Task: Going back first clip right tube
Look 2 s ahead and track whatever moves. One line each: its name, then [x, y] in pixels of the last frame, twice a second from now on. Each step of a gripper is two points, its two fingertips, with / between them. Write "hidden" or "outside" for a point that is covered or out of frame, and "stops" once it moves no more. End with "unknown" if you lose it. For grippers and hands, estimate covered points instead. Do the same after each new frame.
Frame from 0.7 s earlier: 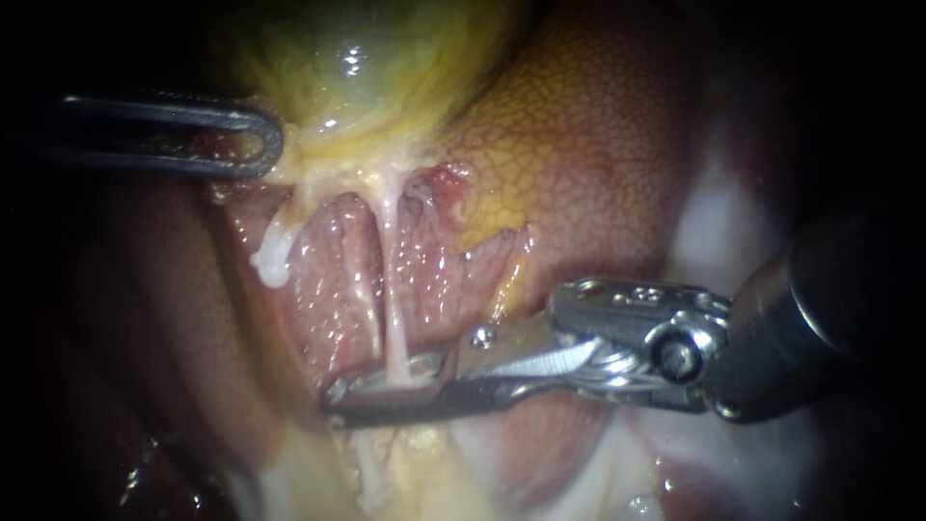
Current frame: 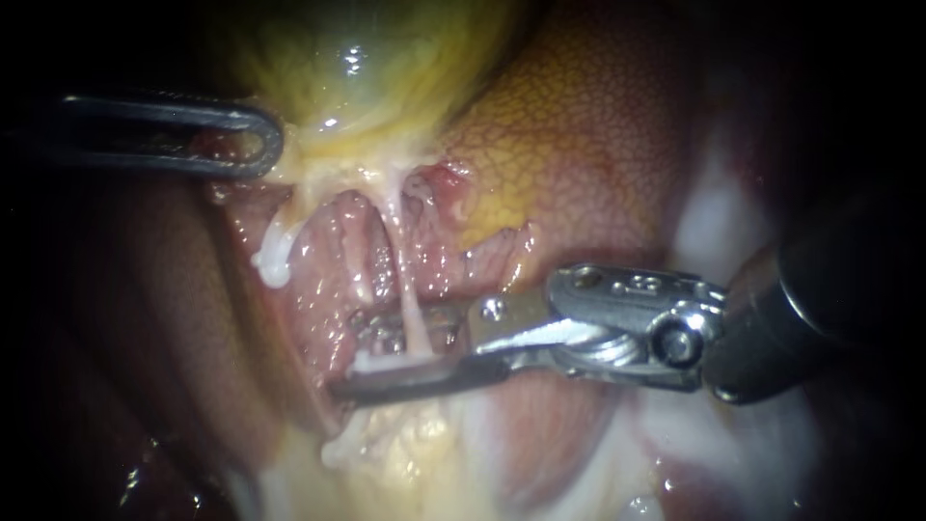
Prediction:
white surgical clip: [404, 363] [407, 363] [408, 365] [414, 366] [428, 369]
green-yellow gallbladder: [368, 75] [368, 75] [368, 75] [375, 76] [392, 80]
left gripper: [282, 140]/[276, 156] [280, 141]/[275, 157] [278, 142]/[272, 158] [293, 143]/[287, 159] [330, 145]/[323, 162]
right gripper: [354, 323]/[333, 391] [406, 296]/[394, 384] [487, 269]/[487, 373] [545, 246]/[547, 357] [550, 249]/[553, 362]

